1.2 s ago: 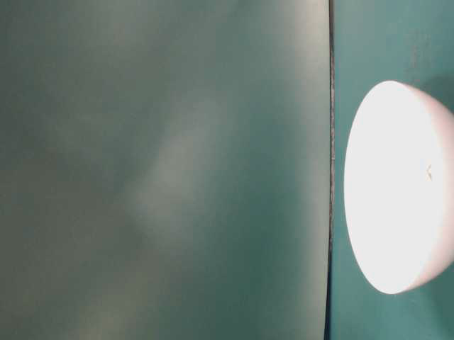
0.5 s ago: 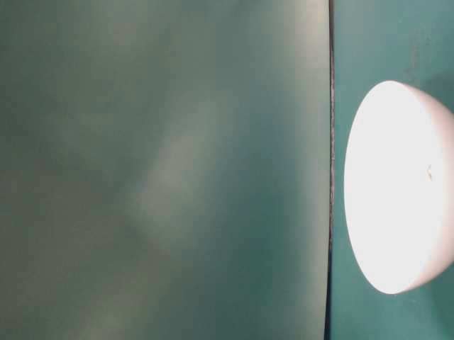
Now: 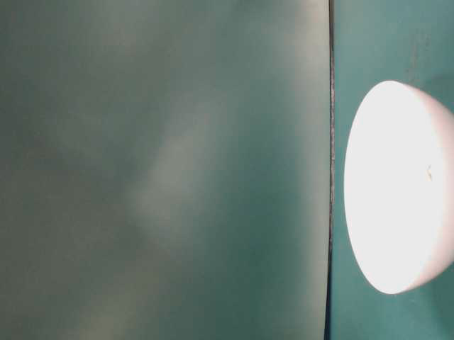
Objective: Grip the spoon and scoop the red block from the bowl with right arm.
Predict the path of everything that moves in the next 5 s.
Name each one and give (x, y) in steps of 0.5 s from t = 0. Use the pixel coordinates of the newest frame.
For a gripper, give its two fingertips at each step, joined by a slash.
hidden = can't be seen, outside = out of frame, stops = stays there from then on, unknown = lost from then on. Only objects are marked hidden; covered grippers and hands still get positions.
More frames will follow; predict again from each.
pinkish red spoon: hidden hidden hidden hidden hidden hidden hidden (371, 89) (376, 95) (386, 111) (390, 152)
small red block: (436, 174) (436, 174) (436, 174) (436, 174) (436, 174) (436, 174) (436, 174) (436, 174) (436, 174) (436, 182) (427, 220)
black robot gripper: outside outside outside outside outside outside outside (326, 35)/(329, 29) (329, 52)/(331, 45) (340, 79)/(341, 71) (348, 119)/(350, 111)

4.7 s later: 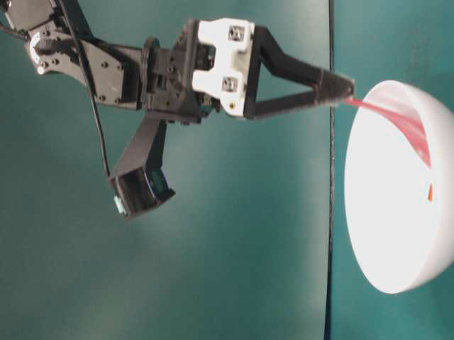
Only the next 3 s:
pinkish red spoon: (394, 124) (387, 174) (392, 177) (364, 157) (301, 141) (225, 136) (148, 132)
small red block: (436, 194) (420, 240) (422, 237) (383, 212) (313, 194) (232, 187) (150, 181)
black robot gripper: (352, 94)/(353, 86) (346, 138)/(348, 130) (354, 142)/(357, 134) (334, 114)/(342, 106) (278, 92)/(289, 84) (205, 84)/(217, 78) (132, 77)/(145, 71)

